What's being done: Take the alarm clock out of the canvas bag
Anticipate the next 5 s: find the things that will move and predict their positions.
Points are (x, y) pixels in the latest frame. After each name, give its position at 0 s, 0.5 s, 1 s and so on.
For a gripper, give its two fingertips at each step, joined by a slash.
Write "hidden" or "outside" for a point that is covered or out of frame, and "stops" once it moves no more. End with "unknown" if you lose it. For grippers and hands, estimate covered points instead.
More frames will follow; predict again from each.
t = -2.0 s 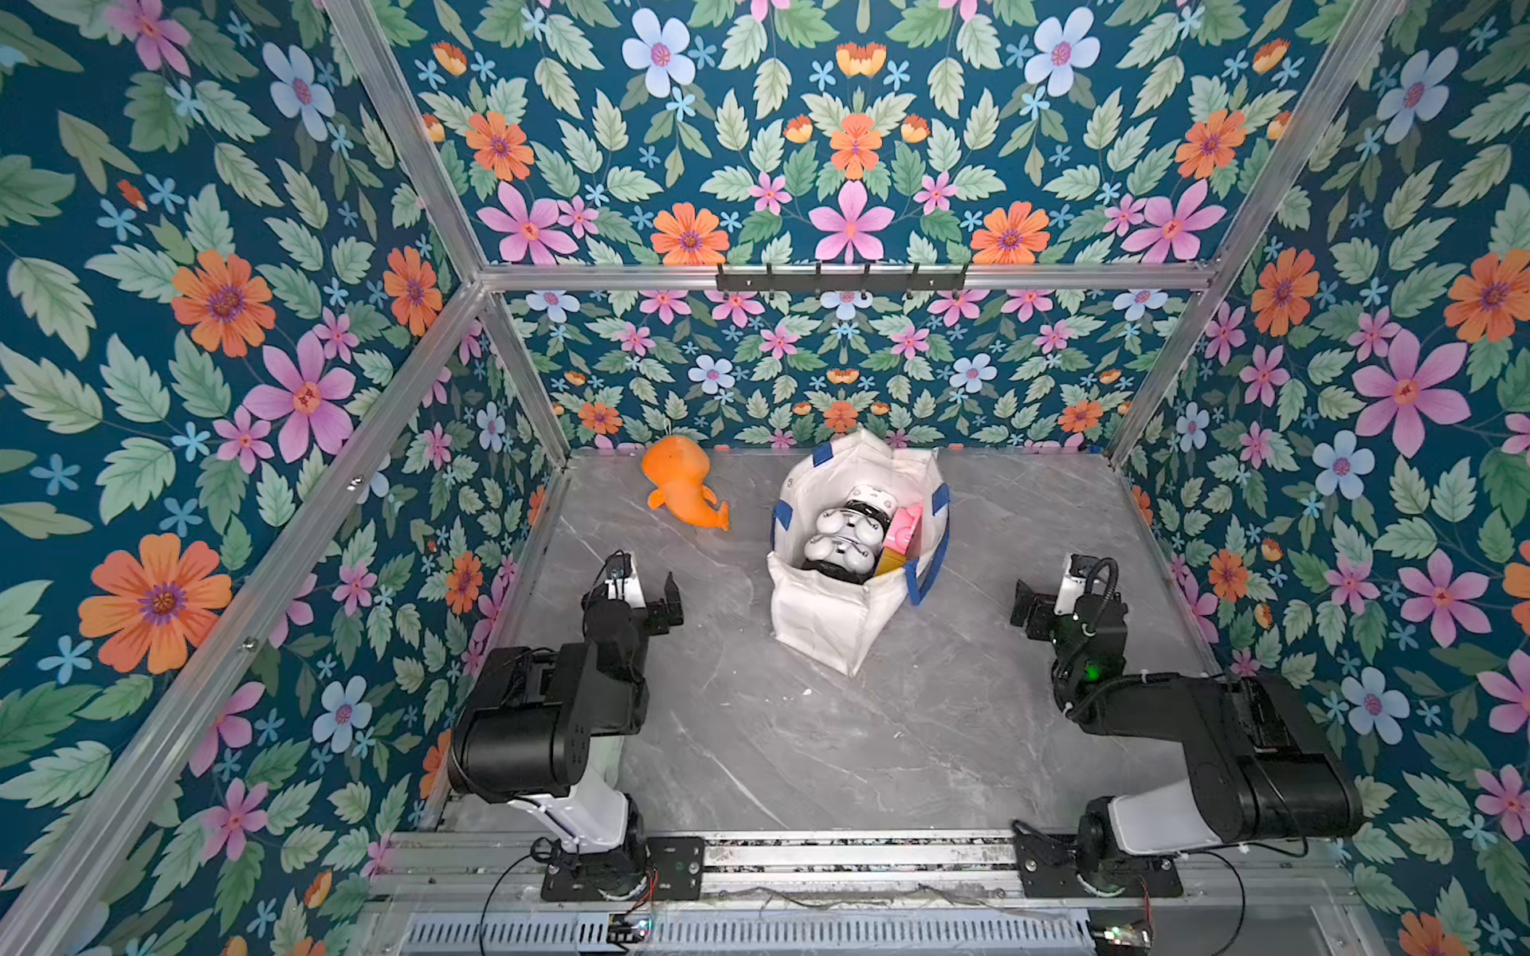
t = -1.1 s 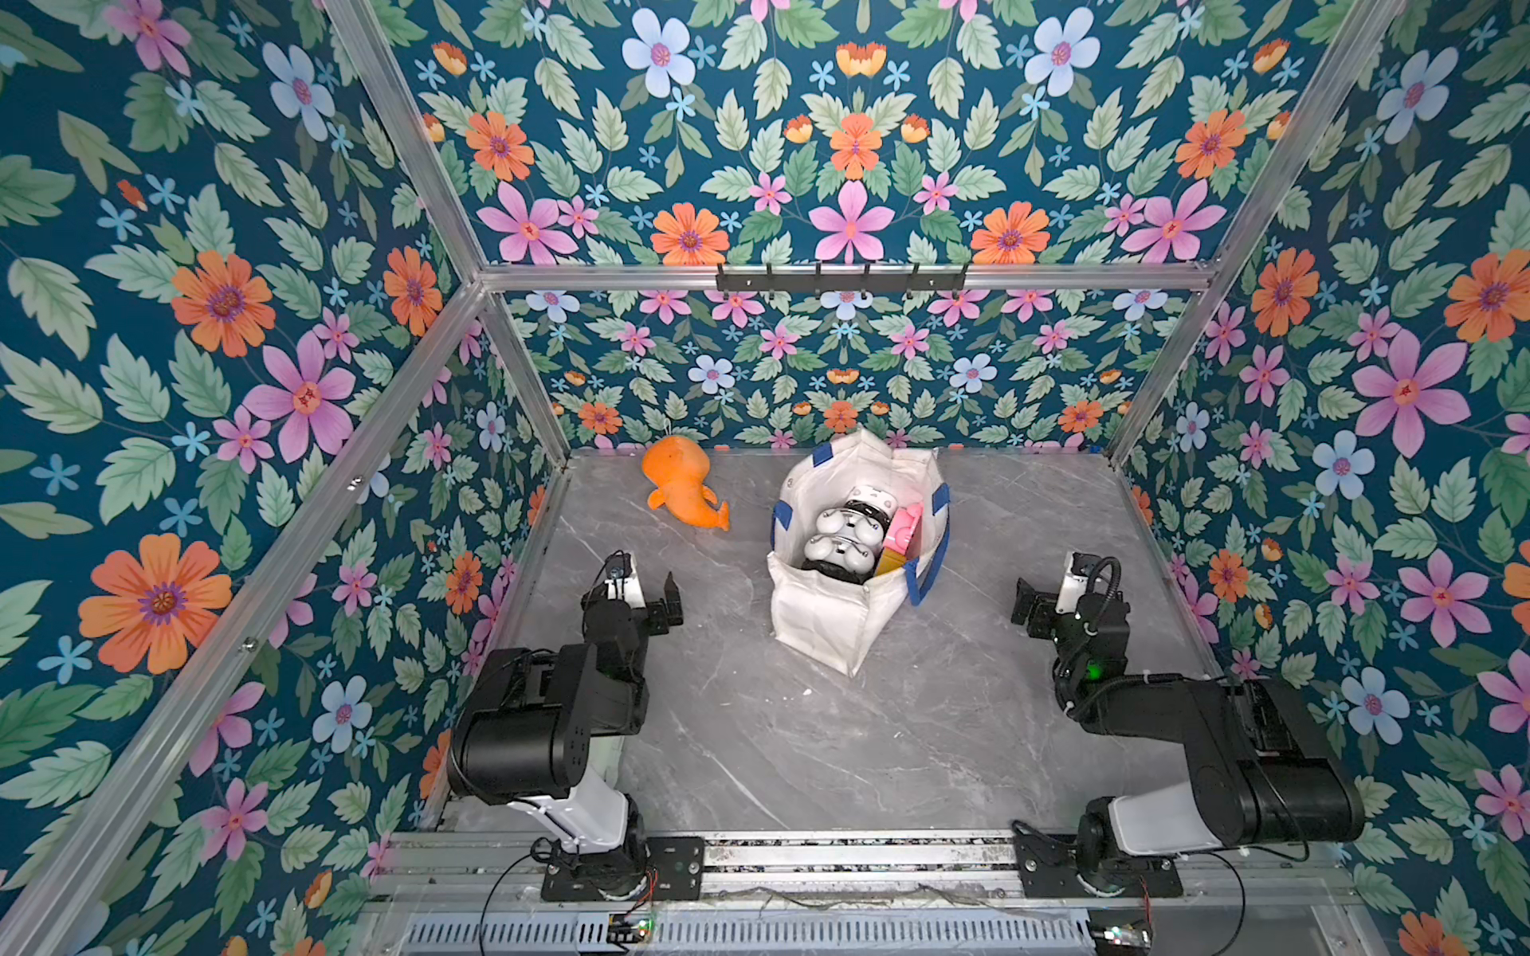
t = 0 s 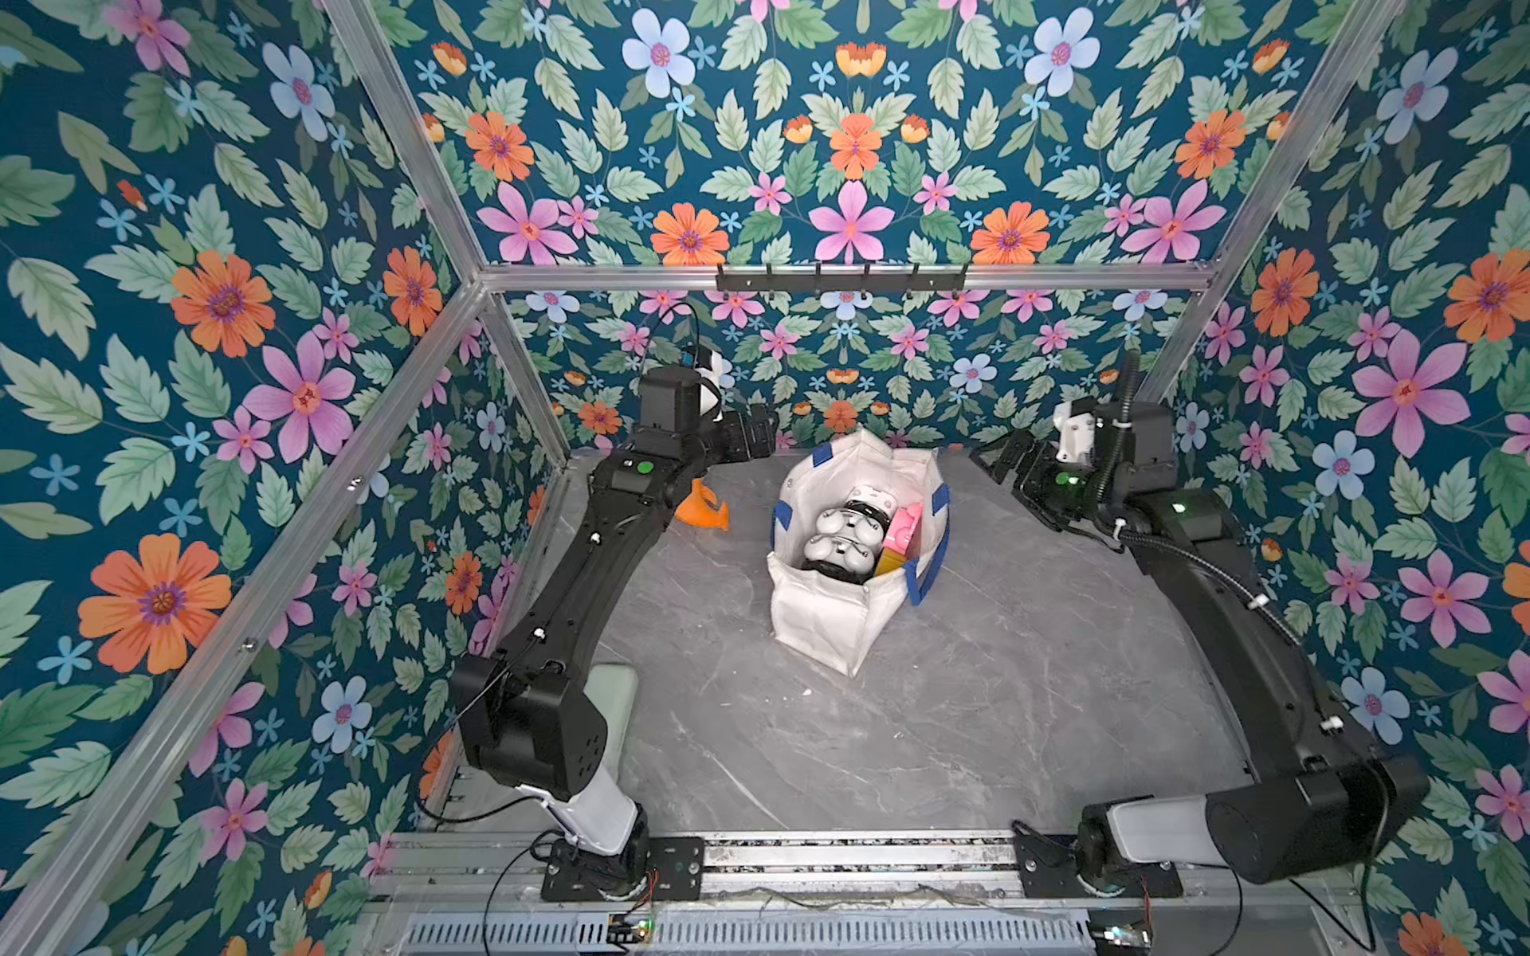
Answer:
pink alarm clock: (901, 528) (901, 528) (901, 528) (903, 542) (900, 558) (898, 563) (897, 566) (899, 566) (894, 560) stops
robot's left gripper: (720, 424)/(771, 418) (759, 478)/(802, 479) (795, 500)/(795, 500) (799, 500)/(799, 500) (813, 498)/(813, 498) (811, 498)/(811, 498) (815, 498)/(815, 498) stops
robot's right gripper: (975, 454)/(1014, 488) (917, 508)/(955, 534) (916, 535)/(927, 542) (928, 559)/(942, 567) (921, 544)/(943, 560) (902, 550)/(921, 562) (889, 546)/(908, 560) (902, 551)/(924, 568) (899, 549)/(917, 564) (895, 550)/(913, 565) (899, 550)/(905, 556)

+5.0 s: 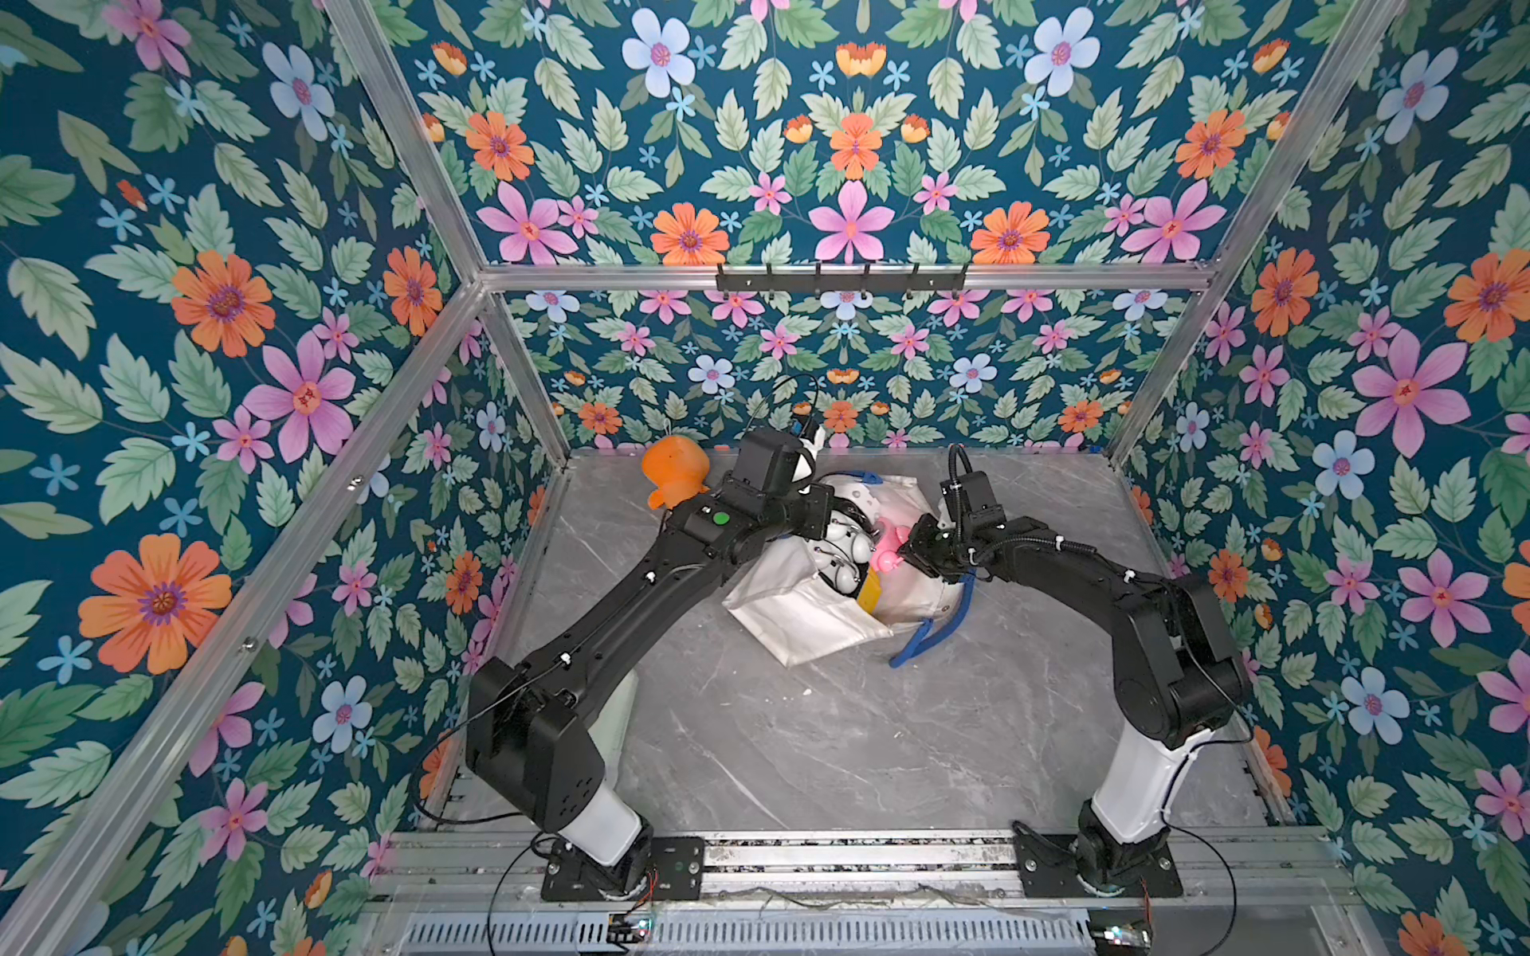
pink alarm clock: (889, 550) (884, 543) (882, 538) (889, 531) (903, 530) (930, 523) (985, 511) (992, 528) (980, 535) (992, 546) (997, 553)
robot's right gripper: (899, 550)/(905, 556) (895, 543)/(900, 548) (891, 541)/(893, 543) (901, 521)/(903, 522) (918, 523)/(920, 524) (946, 517)/(948, 518) (1008, 503)/(1009, 504) (1012, 515)/(1014, 516) (998, 520)/(999, 521) (1015, 535)/(1017, 537) (1027, 555)/(1028, 557)

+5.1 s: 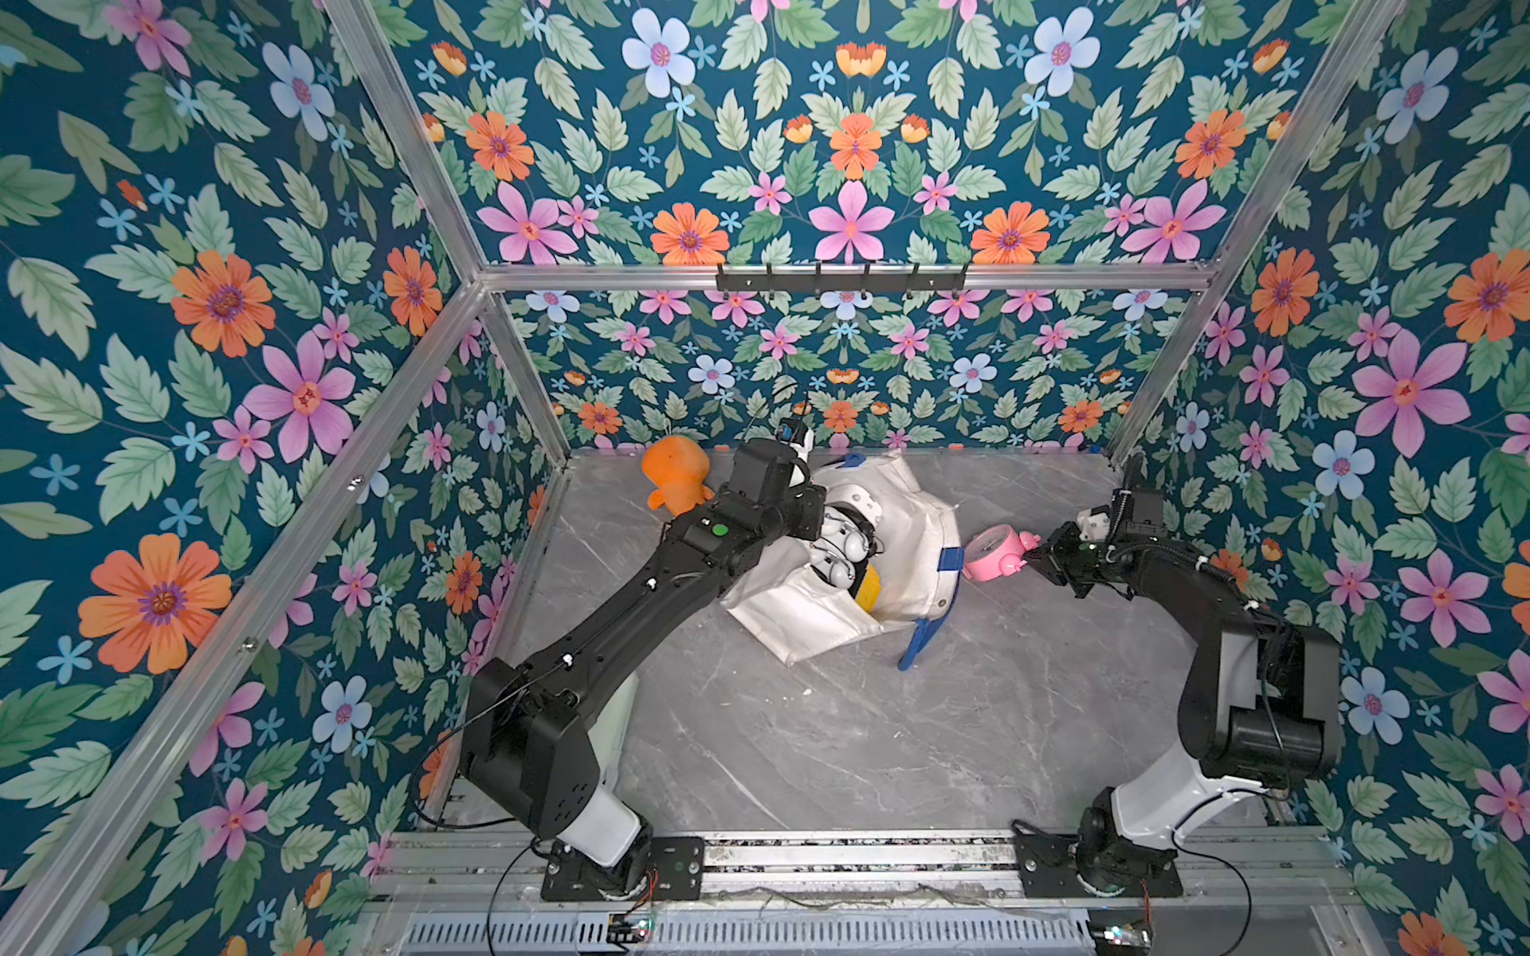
white canvas bag with blue handles: (846, 559) (846, 558) (846, 557) (846, 557) (847, 557) (850, 559) (859, 577) (862, 587) stops
black alarm clock: (849, 523) (849, 522) (849, 521) (849, 521) (849, 521) (853, 525) (870, 544) (878, 555) stops
robot's left gripper: (813, 495)/(813, 495) (816, 496)/(816, 496) (820, 496)/(820, 496) (823, 494)/(823, 494) (824, 496)/(824, 496) (833, 502)/(833, 502) (840, 511)/(840, 511) (838, 517)/(838, 517) stops
robot's right gripper: (1026, 556)/(1027, 559) (1017, 564)/(1019, 569) (1015, 573)/(1017, 577) (1017, 576)/(1022, 586) (1033, 548)/(1039, 558) (1010, 480)/(1018, 487) (918, 513)/(928, 510) (885, 554)/(896, 550) (872, 570)/(888, 565) (899, 568)/(914, 566) (898, 574)/(910, 572)

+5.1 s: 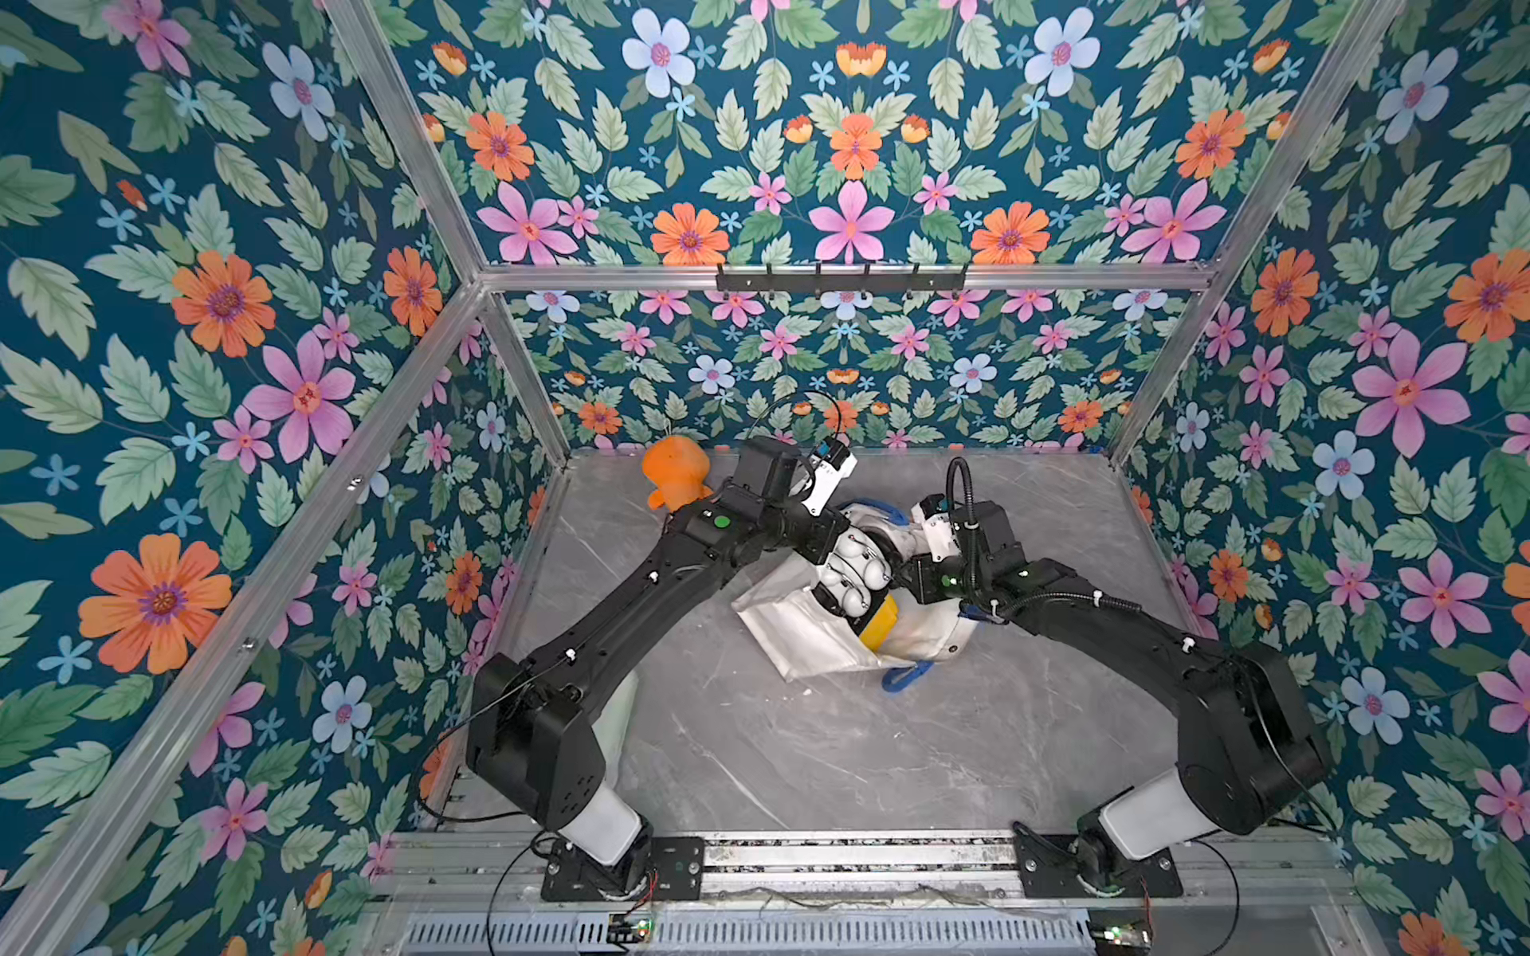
black alarm clock: (877, 554) (881, 554) (885, 555) (887, 556) (887, 553) (888, 546) (889, 539) (901, 534) (915, 529) (969, 504) (1030, 510)
robot's right gripper: (898, 574)/(910, 572) (916, 591)/(928, 586) (897, 588)/(908, 583) (904, 581)/(915, 576) (908, 573)/(916, 569) (902, 568)/(906, 567) (906, 553)/(907, 553) (921, 544)/(921, 544) (941, 546)/(942, 546) (983, 530)/(984, 529) (1084, 518)/(1085, 519)

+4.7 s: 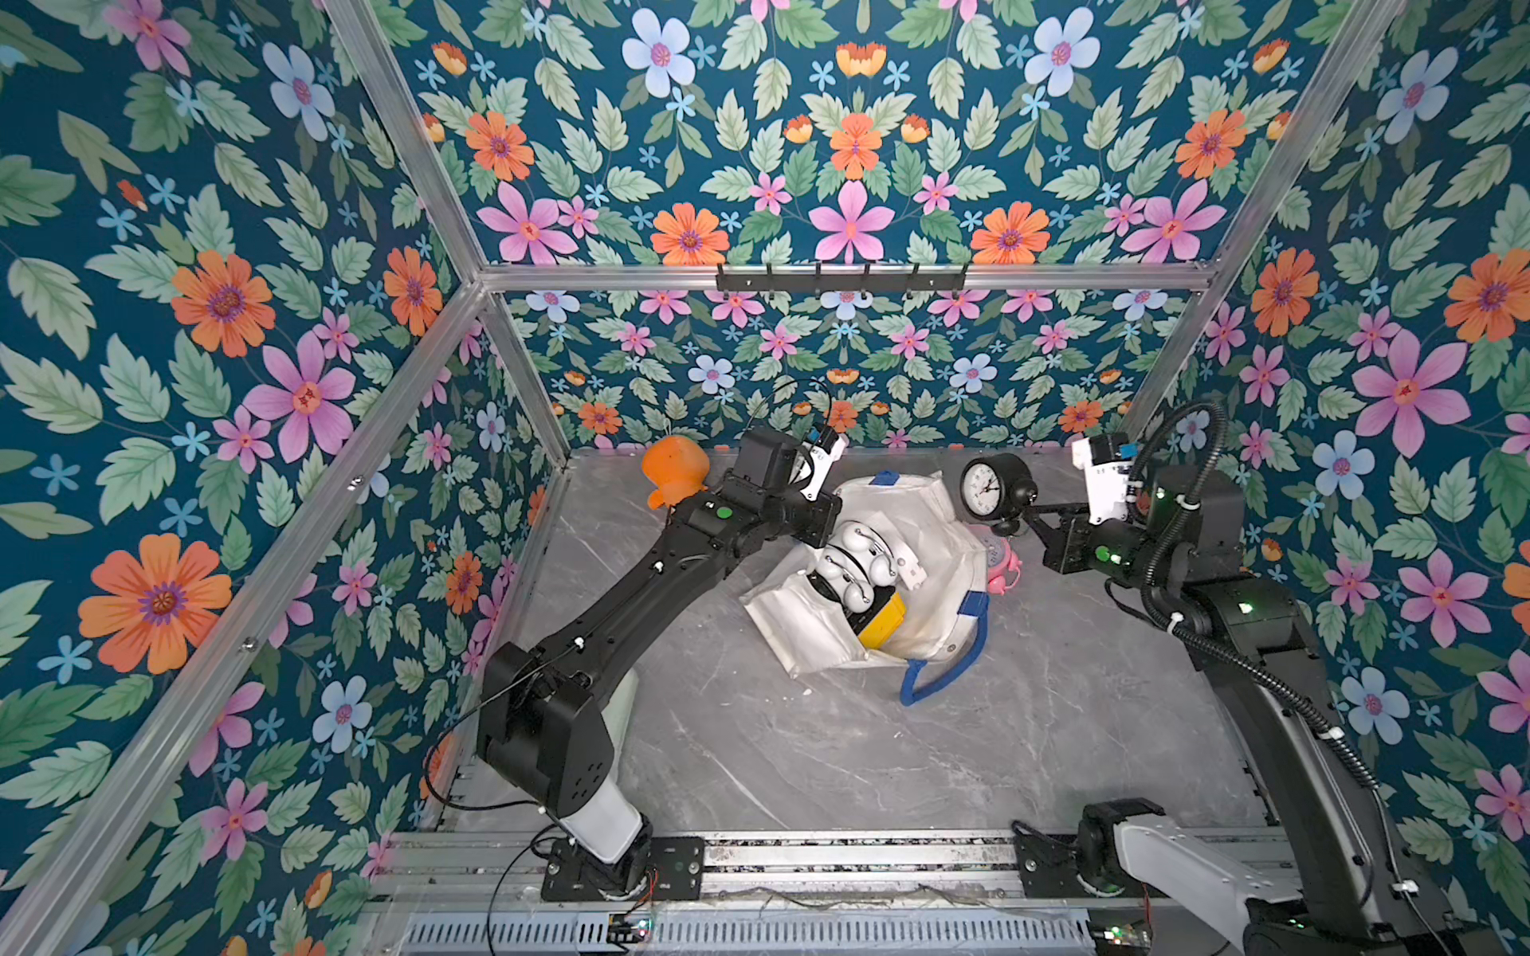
black alarm clock: (999, 490) (1050, 524) (1074, 556) (1064, 568) (1055, 569) (1050, 569) (1049, 571) (1049, 571) (1049, 571) (1049, 571) hidden
robot's right gripper: (1025, 511)/(1026, 511) (1083, 532)/(1083, 533) (1090, 559)/(1090, 559) (1080, 567)/(1080, 568) (1074, 577)/(1074, 578) (1069, 590)/(1069, 591) (1071, 597)/(1071, 603) (1077, 579)/(1079, 596) (1079, 523)/(1086, 540) (987, 492)/(1000, 498) (910, 544)/(925, 540)

